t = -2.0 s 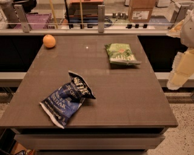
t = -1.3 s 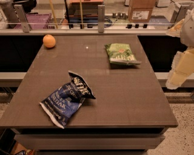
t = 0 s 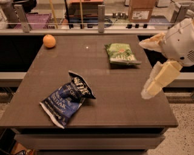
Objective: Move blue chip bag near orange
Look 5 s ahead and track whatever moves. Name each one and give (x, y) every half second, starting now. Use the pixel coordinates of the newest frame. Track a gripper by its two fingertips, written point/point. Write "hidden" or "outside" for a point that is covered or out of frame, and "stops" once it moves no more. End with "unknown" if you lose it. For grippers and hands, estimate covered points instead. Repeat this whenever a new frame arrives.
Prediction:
robot gripper: (145, 96)/(140, 44) (133, 102)/(134, 50) (123, 105)/(129, 55) (113, 106)/(126, 59) (105, 105)/(119, 61) (98, 104)/(110, 61) (89, 107)/(100, 64) (88, 107)/(99, 64) (85, 109)/(95, 66) (81, 111)/(90, 69) (76, 108)/(84, 74)

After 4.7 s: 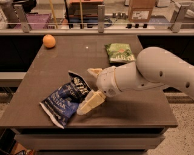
blue chip bag: (67, 99) (65, 101) (63, 103) (63, 98) (62, 98) (65, 92) (69, 84) (75, 74) (79, 62) (82, 49) (81, 43)
robot gripper: (79, 112)/(89, 70) (75, 107)/(82, 76) (71, 101)/(76, 83) (71, 96)/(76, 86) (71, 96)/(76, 86) (73, 90)/(78, 80) (77, 82)/(82, 73) (83, 73)/(87, 65) (87, 62)/(92, 55) (88, 49)/(92, 42) (86, 42)/(90, 36)

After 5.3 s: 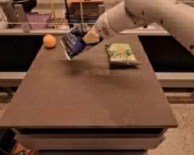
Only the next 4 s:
blue chip bag: (79, 41) (73, 41) (65, 44) (64, 45) (62, 46) (62, 47) (62, 48) (61, 48) (60, 49)
robot gripper: (83, 39)/(87, 34) (75, 39)/(79, 33) (69, 41)/(72, 36) (67, 42)/(71, 37) (65, 43)/(69, 38) (65, 44)/(68, 38) (65, 44)/(68, 39) (64, 46)/(67, 38) (63, 51)/(65, 35)

